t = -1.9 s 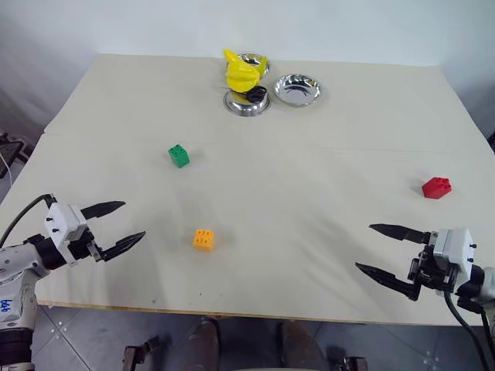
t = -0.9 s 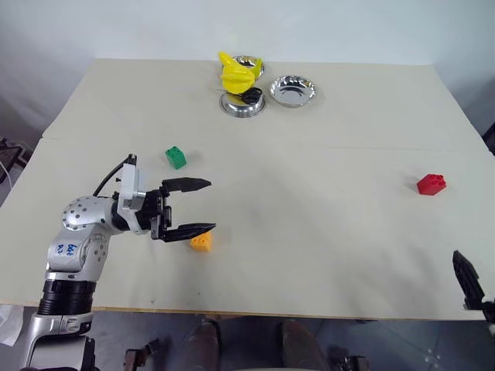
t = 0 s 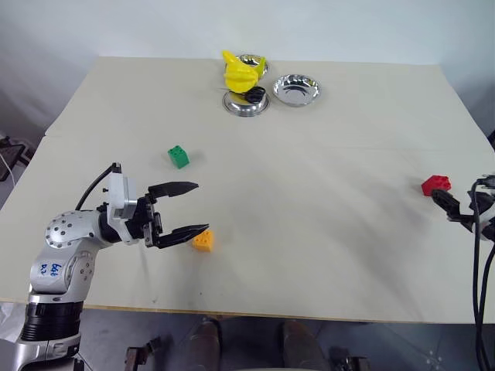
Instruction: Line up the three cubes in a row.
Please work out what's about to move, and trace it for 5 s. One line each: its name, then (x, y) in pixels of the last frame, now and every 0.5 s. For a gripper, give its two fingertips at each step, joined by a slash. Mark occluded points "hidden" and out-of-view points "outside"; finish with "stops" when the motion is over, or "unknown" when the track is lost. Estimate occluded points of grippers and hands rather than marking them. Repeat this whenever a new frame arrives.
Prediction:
red cube: (436, 185) (435, 185) (431, 184) (373, 194) (315, 203) (330, 207) (334, 209) stops
green cube: (179, 157) (177, 157) (176, 157) (175, 157) (174, 158) (177, 157) (178, 157) (186, 155) (187, 155) (186, 155) (193, 156)
left gripper: (200, 185)/(210, 225) (198, 183)/(209, 223) (193, 182)/(205, 222) (192, 185)/(203, 224) (191, 189)/(202, 226) (192, 188)/(202, 227) (158, 198)/(172, 229) (115, 205)/(139, 223) (130, 191)/(151, 203) (159, 172)/(174, 180) (189, 158)/(200, 164)
right gripper: (442, 190)/(432, 191) (433, 178)/(416, 180) (428, 175)/(415, 177) (364, 187)/(358, 195) (301, 199)/(302, 213) (315, 202)/(318, 223) (331, 198)/(336, 234) (350, 188)/(343, 226) (358, 186)/(344, 223) (362, 187)/(344, 221) (373, 192)/(350, 224)

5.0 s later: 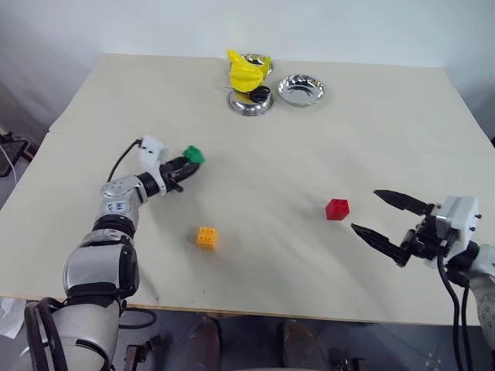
green cube: (193, 156) (240, 180) (286, 204) (286, 206) (285, 206) (283, 205) (284, 205) (279, 205) (280, 205) (284, 205) (285, 206)
orange cube: (207, 238) (208, 237) (210, 237) (210, 237) (210, 237) (208, 237) (209, 236) (204, 238) (205, 236) (214, 207) (224, 196)
left gripper: (189, 158)/(200, 164) (236, 178)/(243, 189) (283, 199)/(285, 213) (282, 197)/(285, 217) (258, 170)/(261, 197) (170, 184)/(179, 213) (98, 230)/(114, 260) (178, 218)/(181, 253) (206, 222)/(205, 246) (213, 200)/(215, 217) (221, 191)/(224, 205)
right gripper: (373, 192)/(350, 224) (386, 202)/(363, 235) (400, 213)/(376, 247) (399, 211)/(375, 245) (389, 206)/(367, 240) (350, 208)/(339, 248) (322, 215)/(322, 262) (344, 227)/(342, 271) (356, 231)/(349, 275) (363, 234)/(354, 277) (370, 236)/(359, 278)

